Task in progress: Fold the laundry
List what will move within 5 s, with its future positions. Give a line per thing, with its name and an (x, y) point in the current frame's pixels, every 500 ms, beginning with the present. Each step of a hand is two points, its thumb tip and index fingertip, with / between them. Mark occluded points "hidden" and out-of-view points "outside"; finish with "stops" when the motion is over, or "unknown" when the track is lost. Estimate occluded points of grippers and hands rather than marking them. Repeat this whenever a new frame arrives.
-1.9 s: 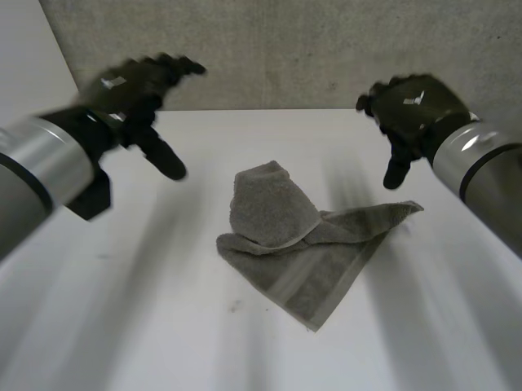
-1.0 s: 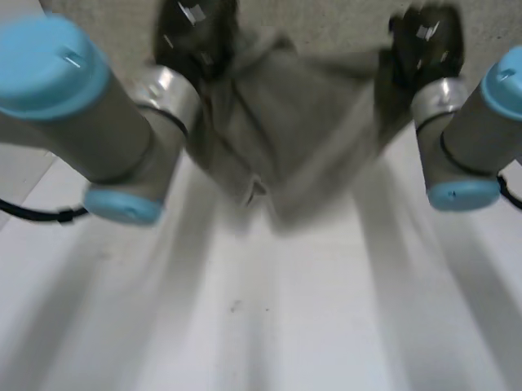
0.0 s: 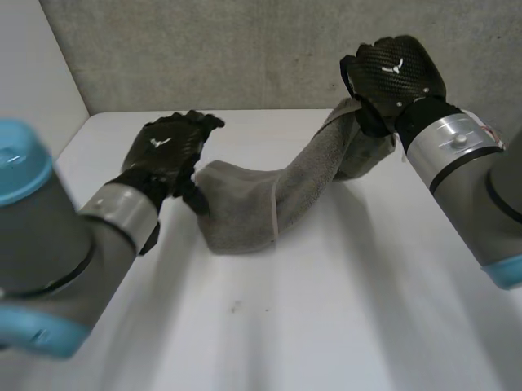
gray towel: (288, 183) (323, 191) (265, 140) (268, 170) (271, 200) (271, 202) (257, 91) (248, 58) (246, 141) (247, 190) (247, 176)
left hand: (204, 211)/(222, 125) (258, 219)/(270, 182) (185, 146)/(189, 103) (213, 173)/(216, 125) (240, 200)/(243, 147) (262, 222)/(265, 165) outside outside outside (177, 228)/(184, 198) (155, 202)/(162, 177)
right hand: (365, 129)/(351, 94) (362, 126)/(342, 86) (364, 67)/(351, 34) (358, 79)/(338, 42) (352, 92)/(325, 50) (347, 102)/(315, 57) outside outside outside (361, 225)/(343, 197) (367, 202)/(351, 176)

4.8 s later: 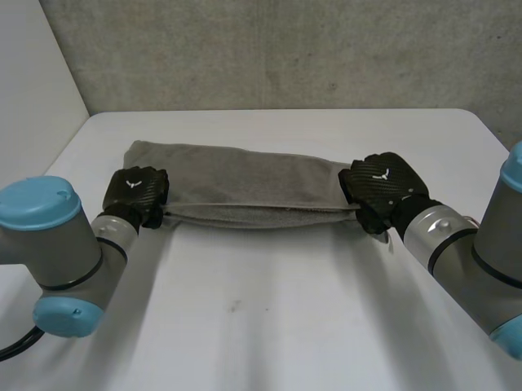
gray towel: (249, 188) (244, 157) (240, 126) (241, 128) (256, 206) (257, 208) (258, 210) (262, 215) (266, 220) (270, 227) (276, 239)
left hand: (160, 220)/(166, 196) (149, 175)/(157, 148) (137, 131)/(149, 100) (135, 134)/(151, 100) (160, 256)/(178, 222) (162, 271)/(180, 230) (151, 278)/(173, 227) (130, 268)/(151, 223) (109, 258)/(128, 219) (98, 260)/(119, 225) (104, 281)/(128, 245)
right hand: (363, 221)/(347, 195) (373, 174)/(358, 146) (383, 128)/(370, 97) (392, 125)/(378, 93) (404, 220)/(385, 191) (418, 210)/(402, 178) (423, 217)/(404, 184) (434, 233)/(411, 204) (446, 250)/(418, 223) (455, 263)/(423, 237) (461, 270)/(428, 244)

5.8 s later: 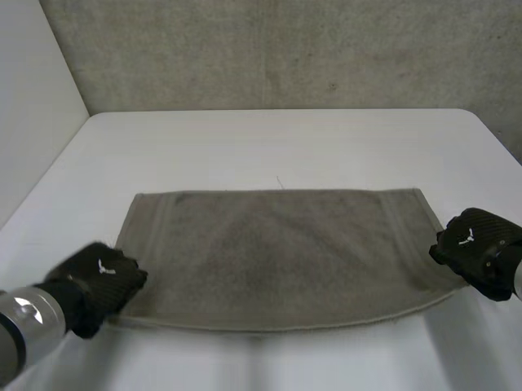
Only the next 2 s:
gray towel: (284, 257) (288, 239) (287, 226) stops
left hand: (113, 315)/(144, 278) (162, 206)/(176, 184) (179, 183)/(195, 151) (167, 209)/(189, 132) (151, 212)/(165, 131)
right hand: (471, 283)/(435, 256) (427, 214)/(407, 191) (409, 195)/(396, 160) (453, 219)/(427, 154) (451, 261)/(435, 223)

